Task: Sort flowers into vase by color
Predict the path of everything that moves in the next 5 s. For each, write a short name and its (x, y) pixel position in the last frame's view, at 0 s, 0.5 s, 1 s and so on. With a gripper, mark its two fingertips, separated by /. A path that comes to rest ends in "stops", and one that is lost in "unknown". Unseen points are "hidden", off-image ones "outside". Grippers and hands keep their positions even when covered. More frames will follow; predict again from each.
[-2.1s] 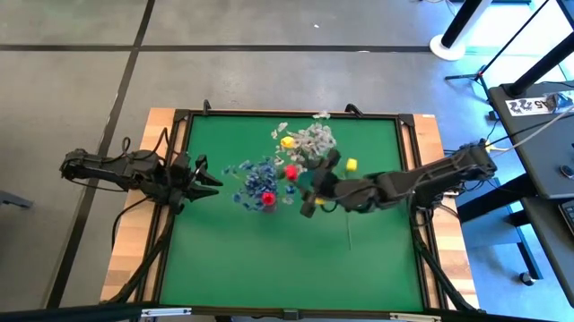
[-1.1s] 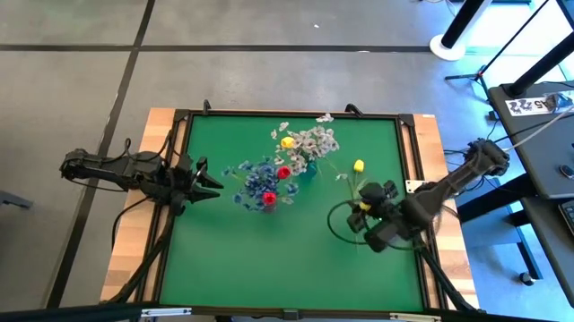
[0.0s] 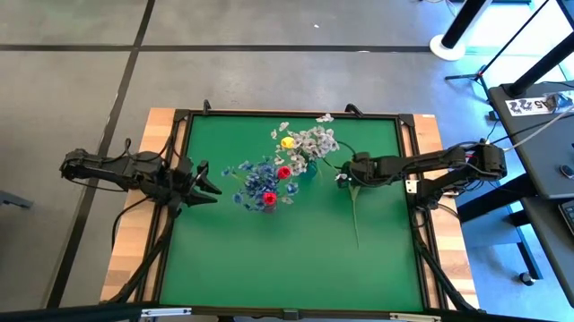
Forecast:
yellow tulip: (354, 195) (338, 199) (329, 178) (324, 155) (320, 152) (318, 153) (318, 158) (318, 164) stops
robot's left gripper: (220, 194)/(216, 201) (220, 194)/(216, 201) (223, 184)/(219, 191) (222, 186)/(219, 193) (222, 187)/(218, 194) (220, 184)/(216, 191) (217, 180)/(213, 188) (212, 181)/(209, 189) (222, 182)/(219, 189) stops
robot's right gripper: (353, 177)/(355, 177) (339, 179)/(339, 179) (333, 175)/(333, 175) (326, 147)/(326, 147) (315, 150)/(315, 150) (316, 154)/(321, 149) (321, 183)/(330, 169) (329, 232)/(332, 216) (320, 206)/(320, 202) (352, 192)/(352, 191) (360, 181)/(360, 181)

